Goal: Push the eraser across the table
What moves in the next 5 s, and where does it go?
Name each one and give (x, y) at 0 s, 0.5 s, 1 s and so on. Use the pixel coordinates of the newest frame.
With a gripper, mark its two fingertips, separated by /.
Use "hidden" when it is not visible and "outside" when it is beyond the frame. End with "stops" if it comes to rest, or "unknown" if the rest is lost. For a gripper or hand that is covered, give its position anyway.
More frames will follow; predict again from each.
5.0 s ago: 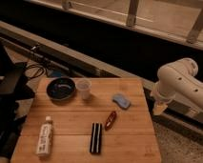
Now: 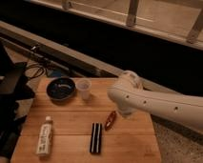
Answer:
robot's right gripper: (126, 118)/(125, 116) (125, 119)/(125, 117) (122, 122)/(122, 120) (118, 129)/(118, 128) (115, 140)/(114, 133) (106, 134)/(106, 133) (102, 132)/(102, 131) (99, 130)/(99, 129) (102, 129)/(102, 128) (107, 137)/(107, 136) (104, 151)/(104, 149)

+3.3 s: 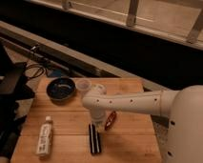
black eraser with white stripes: (95, 139) (95, 139) (95, 139) (95, 139) (92, 138) (88, 137) (84, 137) (81, 136) stops
robot's right gripper: (99, 131)/(99, 130) (99, 130)/(99, 128) (105, 132)/(105, 131) (107, 147)/(107, 145) (98, 149)/(98, 146) (92, 144)/(92, 143) (87, 141)/(87, 140) (87, 139)/(87, 138) (86, 137)/(86, 136) (85, 136)/(85, 135) (85, 135)/(85, 134)

